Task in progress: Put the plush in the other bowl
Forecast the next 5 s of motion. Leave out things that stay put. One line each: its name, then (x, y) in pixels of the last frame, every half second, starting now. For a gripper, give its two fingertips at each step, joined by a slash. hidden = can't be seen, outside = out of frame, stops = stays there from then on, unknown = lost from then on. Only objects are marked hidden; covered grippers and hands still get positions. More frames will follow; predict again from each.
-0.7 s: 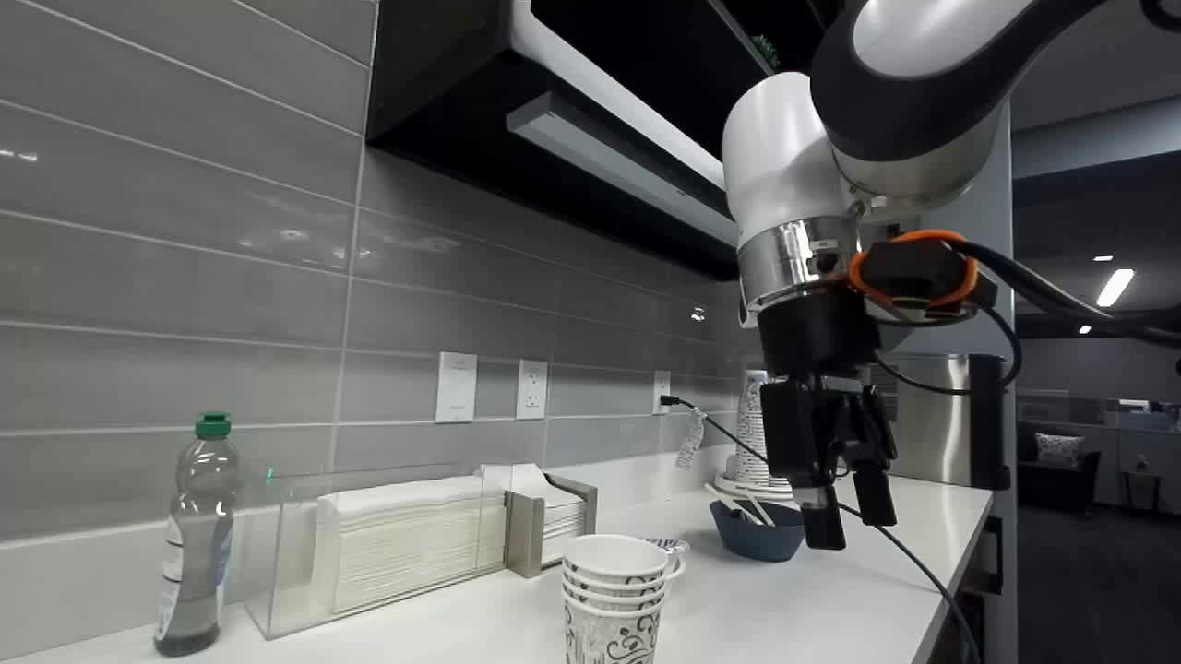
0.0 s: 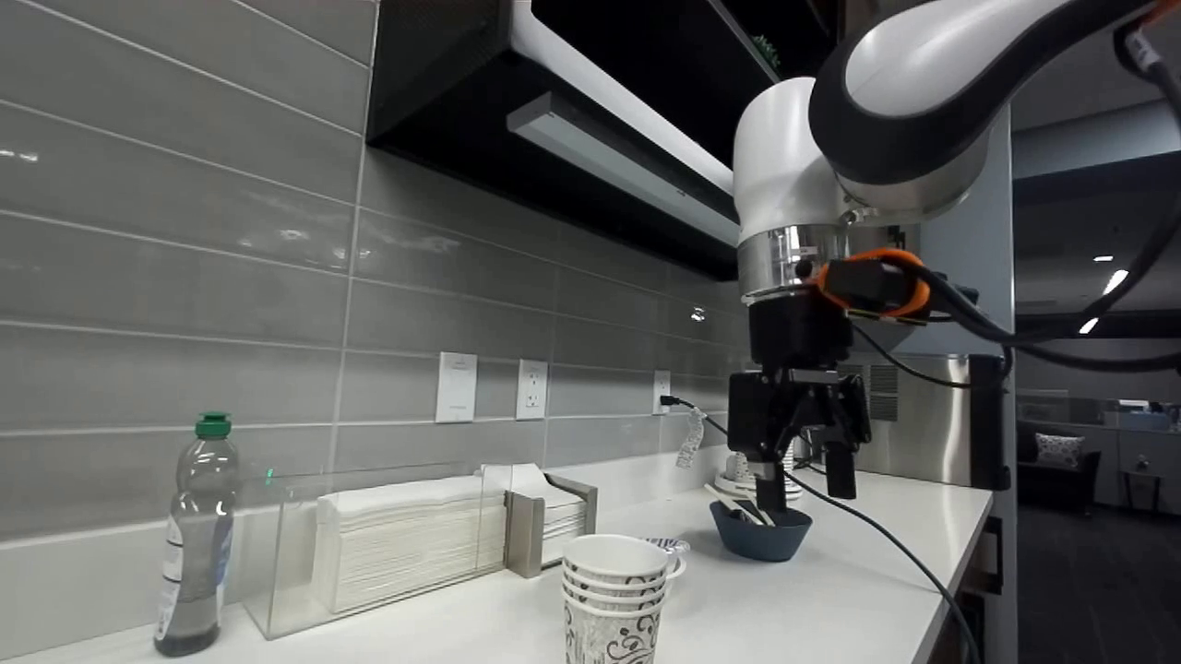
gripper: (839, 495)/(773, 508) (821, 453)/(762, 470) (825, 462)/(764, 475) (835, 468)/(781, 470) (813, 479)/(761, 479) (802, 500)/(752, 497) (788, 507)/(741, 499) (771, 510)/(729, 503) (760, 524)/(731, 520) (747, 505)/(742, 504) (774, 468)/(767, 467)

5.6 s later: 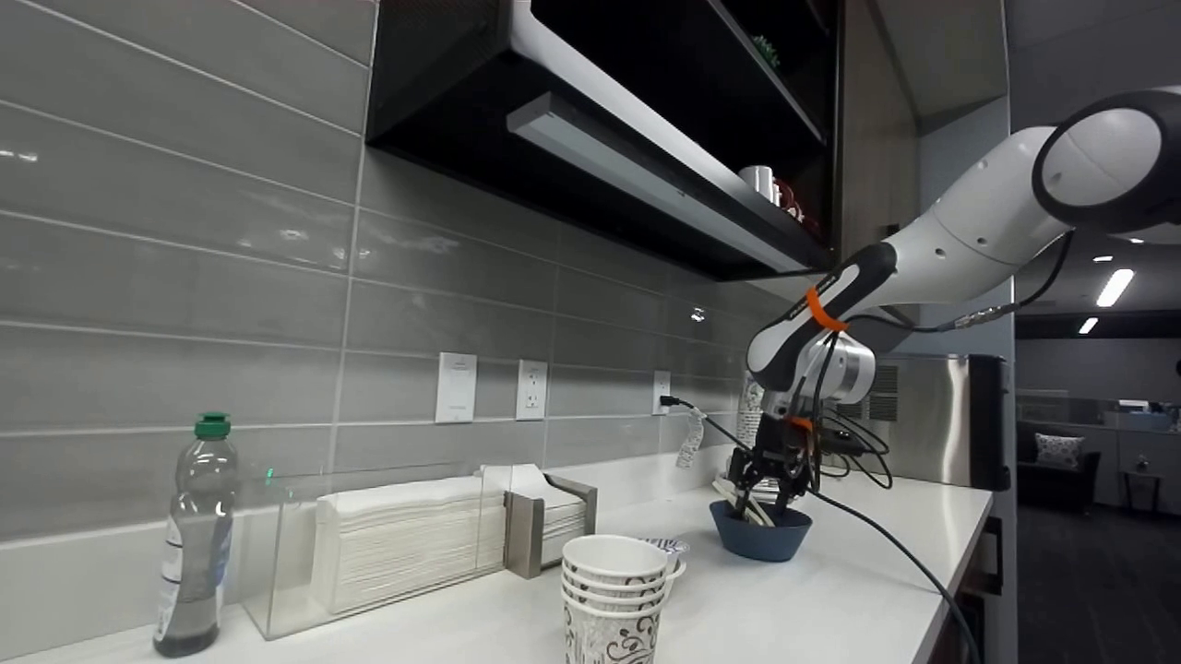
black plush with red tag: hidden hidden hidden hidden hidden (742, 485) (728, 473) (699, 484) (655, 504) (643, 523) (635, 540)
thin pale stir stick: (742, 505) (742, 505) (742, 505) (742, 503) (743, 476) (739, 453) (719, 444) (676, 465) (625, 481) hidden hidden
gripper: (778, 515)/(743, 510) (764, 508)/(721, 501) (762, 519)/(719, 512) (753, 532)/(730, 528) (747, 514)/(733, 512) (754, 490)/(739, 486) (734, 478)/(720, 473) (707, 491)/(697, 484) (658, 512)/(650, 508) (634, 536)/(626, 534) (637, 551)/(623, 549)

